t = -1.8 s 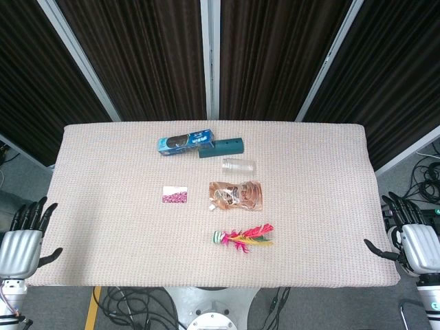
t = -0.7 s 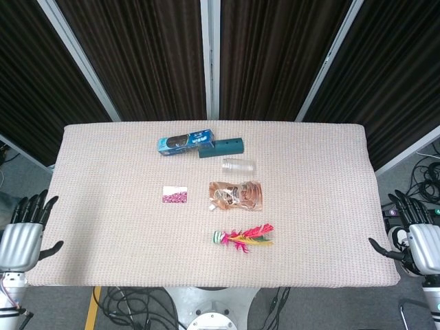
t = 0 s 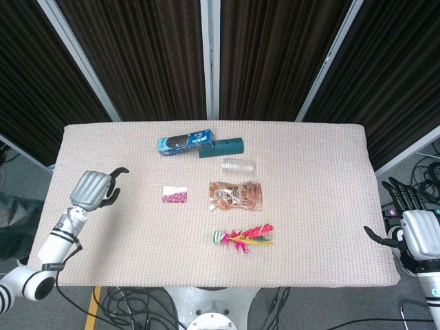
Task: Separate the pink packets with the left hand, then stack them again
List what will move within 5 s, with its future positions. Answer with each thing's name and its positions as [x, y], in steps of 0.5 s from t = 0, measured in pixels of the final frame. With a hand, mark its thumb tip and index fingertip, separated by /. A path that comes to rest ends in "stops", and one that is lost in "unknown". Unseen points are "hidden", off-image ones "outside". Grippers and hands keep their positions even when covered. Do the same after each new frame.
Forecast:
pink patterned packet: [175, 195] [175, 195] [175, 195] [177, 198] [179, 213] [179, 214] [179, 215] stops
pink patterned packet: hidden hidden hidden [176, 197] [176, 198] [176, 198] [176, 198] [176, 198] [176, 198] [174, 198] [159, 202]
left robot hand: [119, 190]/[129, 171] [145, 196]/[155, 180] [163, 200]/[175, 187] [168, 208]/[179, 197] [170, 222]/[182, 211] [168, 220]/[180, 208] [166, 218]/[177, 206] [166, 214]/[177, 200] [172, 209]/[182, 195] [171, 209]/[181, 196] [156, 213]/[165, 199]
right robot hand: [364, 227]/[382, 181] [365, 228]/[383, 183] [366, 229]/[384, 185] [368, 230]/[386, 186] [369, 230]/[387, 186] [370, 231]/[388, 187] stops

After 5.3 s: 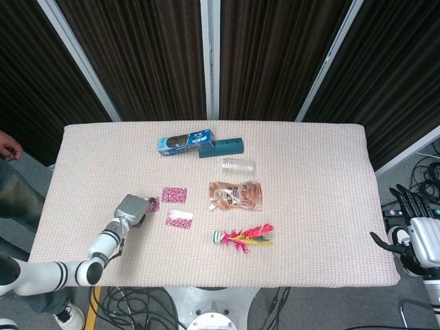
pink patterned packet: [175, 195] [175, 195] [175, 195] [175, 195] [175, 195] [174, 196] [174, 196] [174, 197] [178, 203] [180, 214] [180, 217]
left robot hand: [144, 215]/[154, 201] [150, 205]/[159, 184] [164, 206]/[170, 180] [172, 204]/[177, 181] [172, 205]/[176, 186] [171, 205]/[176, 188] [170, 206]/[175, 189] [170, 206]/[176, 190] [171, 212]/[178, 195] [174, 223]/[181, 206] [175, 226]/[180, 208]
right robot hand: [371, 232]/[390, 188] [373, 233]/[392, 188] [375, 233]/[394, 190] [377, 233]/[397, 190] [379, 234]/[398, 191] stops

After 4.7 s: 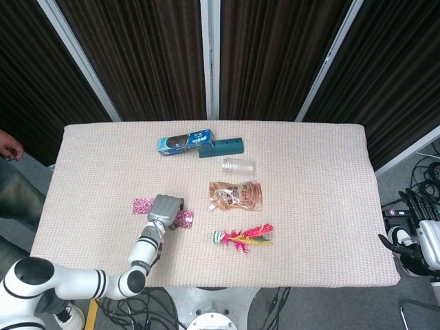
pink patterned packet: [146, 206] [146, 206] [146, 206] [146, 206] [146, 206] [146, 206] [147, 206] [154, 205] [173, 209] [180, 215] [180, 216]
left robot hand: [175, 226]/[181, 209] [174, 226]/[180, 208] [174, 227]/[181, 208] [167, 220]/[173, 199] [149, 218]/[153, 198] [142, 217]/[145, 198] [144, 216]/[147, 198] [150, 214]/[154, 197] [168, 218]/[173, 201] [175, 223]/[180, 206] [175, 225]/[180, 208]

